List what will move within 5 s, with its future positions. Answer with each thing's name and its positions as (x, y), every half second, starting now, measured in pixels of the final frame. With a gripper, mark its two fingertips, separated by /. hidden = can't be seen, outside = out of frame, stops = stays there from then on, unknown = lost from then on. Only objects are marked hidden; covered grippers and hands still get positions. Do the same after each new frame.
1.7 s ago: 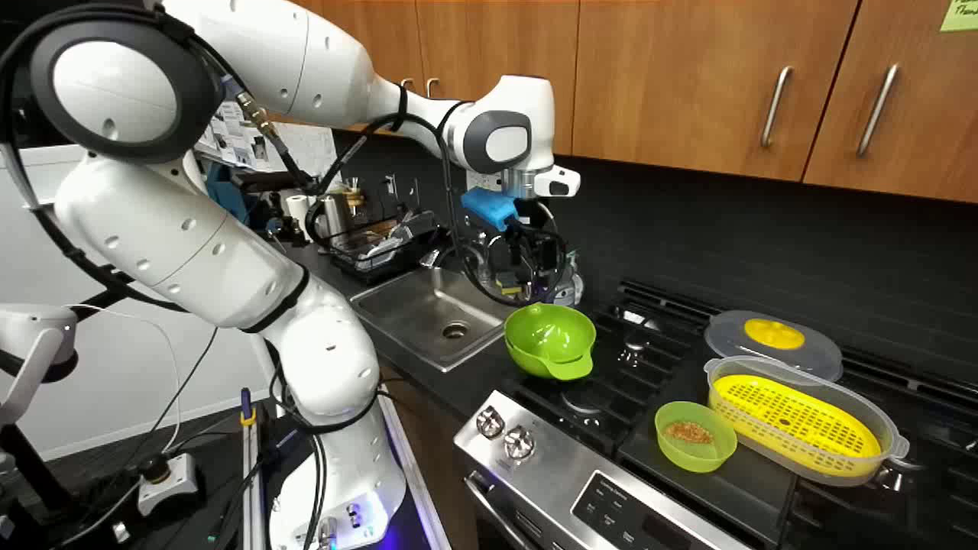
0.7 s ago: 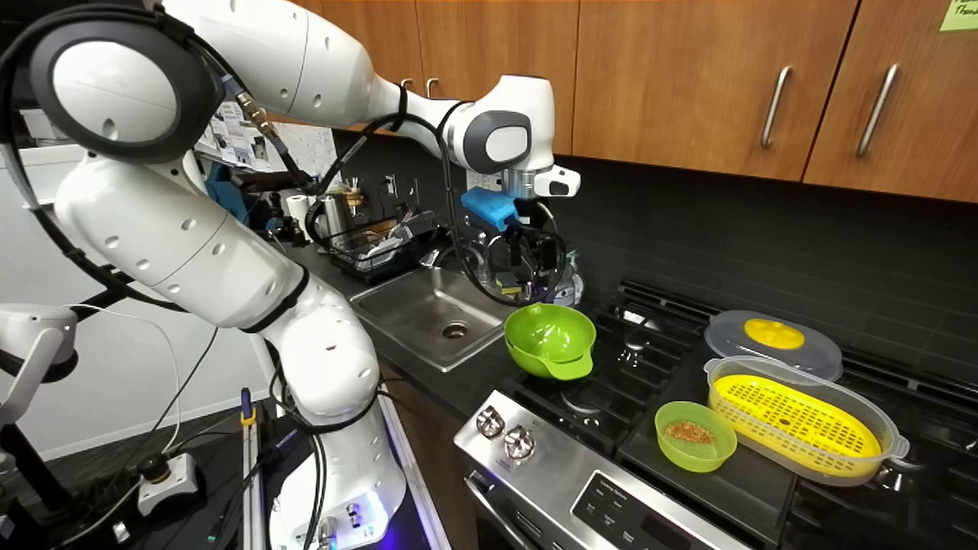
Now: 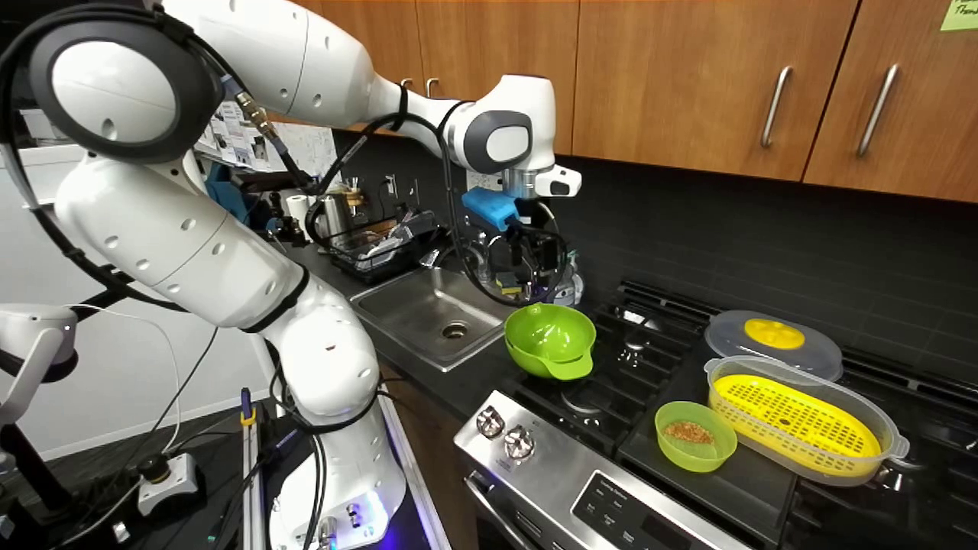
gripper: (541, 285)/(518, 267) (554, 282)/(531, 261) (561, 288)/(539, 266) (563, 307)/(543, 283) (556, 321)/(543, 296) (537, 319)/(536, 292) (549, 321)/(554, 292) (541, 304)/(545, 278) (535, 303)/(538, 277) (537, 311)/(540, 286) (539, 316)/(543, 291)

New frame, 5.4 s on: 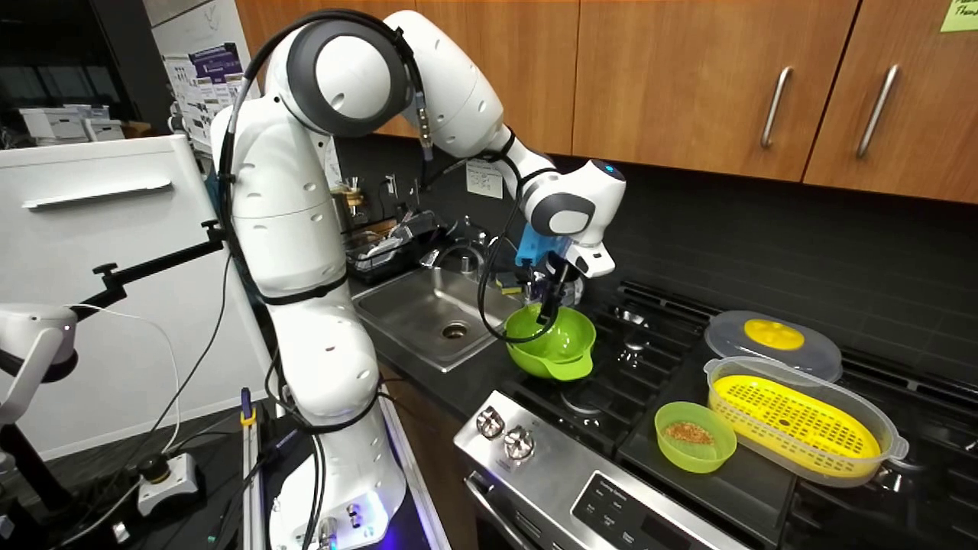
gripper: (541, 323)/(545, 299) (542, 323)/(546, 299) (570, 310)/(575, 285) (580, 319)/(586, 294) (578, 321)/(584, 296) (571, 319)/(578, 294) (561, 323)/(569, 298) (552, 322)/(562, 295) (542, 320)/(555, 295) stops

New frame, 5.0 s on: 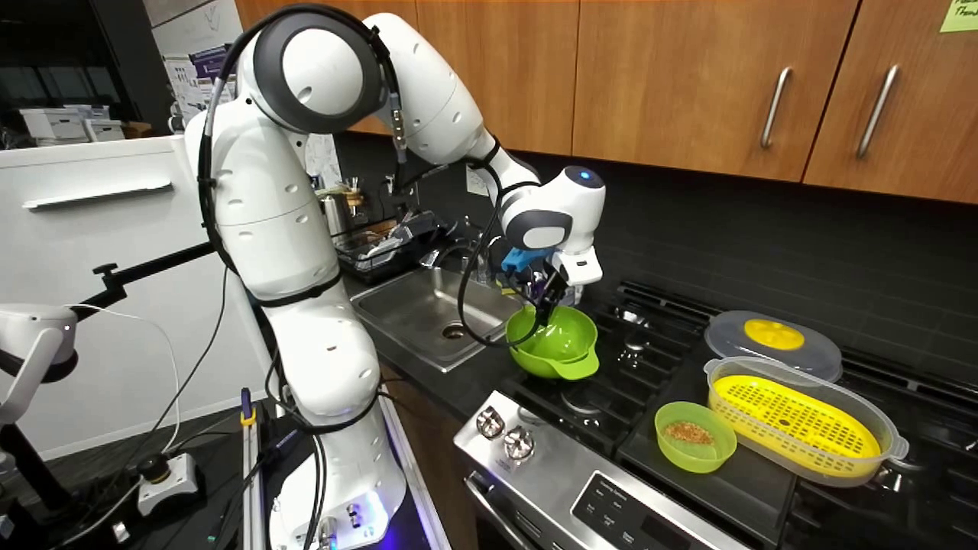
large green bowl with handle: (552, 341) (552, 341) (553, 342) (552, 342) (550, 342) (549, 342) (552, 331) (553, 318) (555, 296) (555, 285) (554, 269)
gripper: (543, 324)/(557, 299) (542, 327)/(555, 302) (543, 326)/(551, 313) (551, 316)/(553, 313) (555, 315)/(556, 313) (557, 313)/(557, 311) (559, 301)/(559, 300) (559, 286)/(559, 286) (559, 264)/(559, 263) (558, 252)/(558, 252) (559, 234)/(559, 233)

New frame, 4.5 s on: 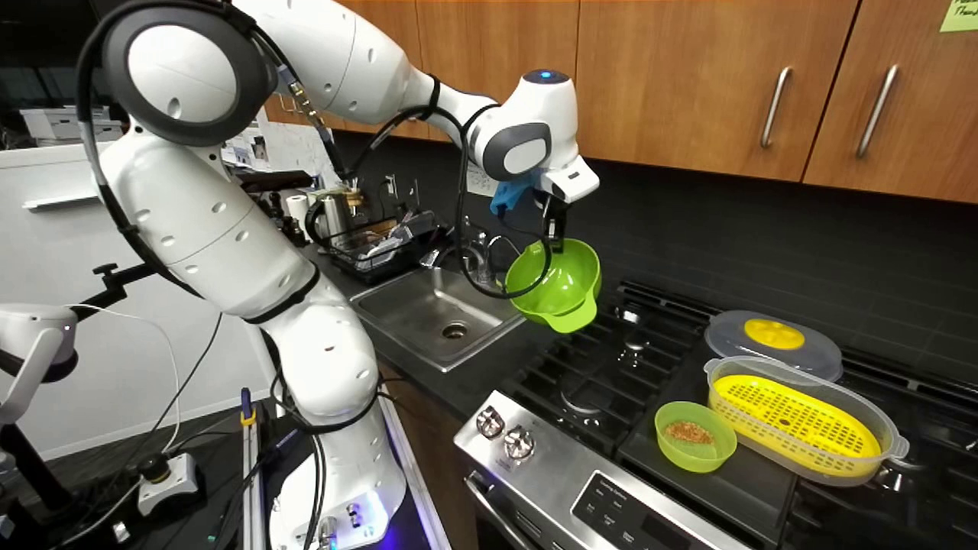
large green bowl with handle: (555, 284) (554, 268) (553, 265) (553, 268) (555, 281) (568, 283) (583, 278) (618, 274) (678, 273) (719, 277) (743, 284)
gripper: (558, 252)/(558, 251) (559, 233)/(559, 232) (561, 223)/(562, 222) (558, 233)/(558, 233) (553, 256)/(553, 255) (556, 262)/(556, 261) (562, 262)/(562, 262) (577, 260)/(577, 260) (632, 259)/(631, 259) (663, 258)/(662, 258) (679, 262)/(678, 261)

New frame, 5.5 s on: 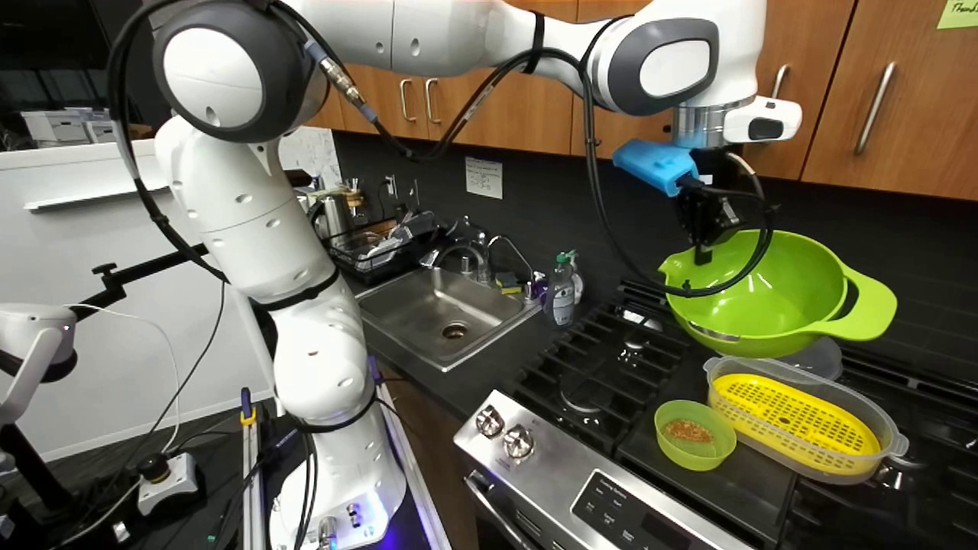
large green bowl with handle: (767, 293) (770, 311) (770, 350) (756, 361) (745, 367) (739, 345) (724, 314) (647, 277) (604, 291) (572, 307) (552, 299)
gripper: (702, 261)/(701, 261) (708, 270)/(707, 270) (714, 300)/(714, 299) (710, 303)/(710, 302) (710, 310)/(710, 309) (722, 311)/(722, 310) (711, 255)/(711, 254) (646, 226)/(647, 225) (614, 256)/(615, 256) (588, 264)/(589, 263) (565, 250)/(565, 249)

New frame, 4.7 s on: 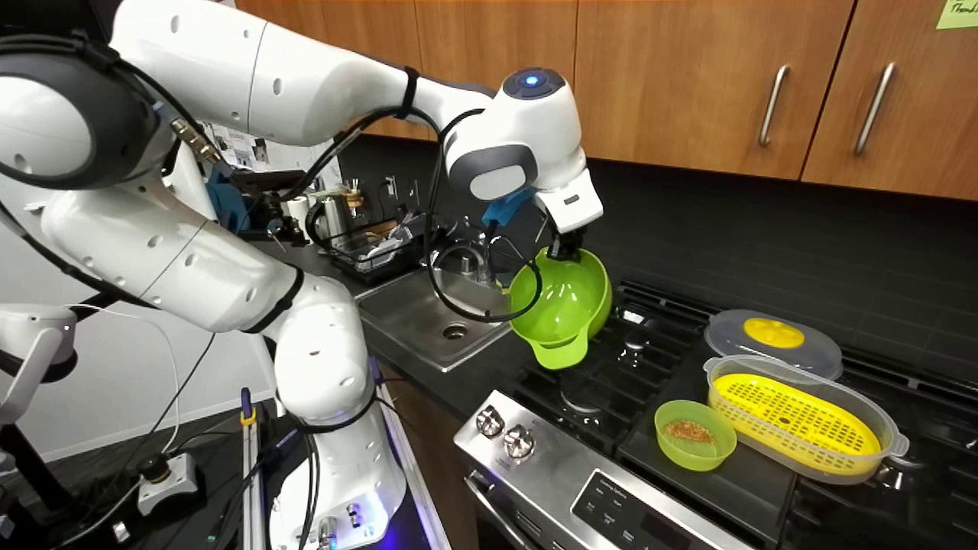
large green bowl with handle: (559, 304) (546, 294) (540, 292) (546, 290) (560, 282) (575, 278) (586, 281) (577, 282) (559, 283) (563, 284) (569, 289)
gripper: (576, 260)/(576, 259) (559, 247)/(559, 246) (554, 250)/(554, 250) (558, 248)/(559, 247) (574, 239)/(574, 238) (590, 238)/(590, 238) (606, 241)/(606, 241) (597, 238)/(598, 237) (581, 240)/(581, 239) (584, 241)/(584, 240) (591, 245)/(592, 244)

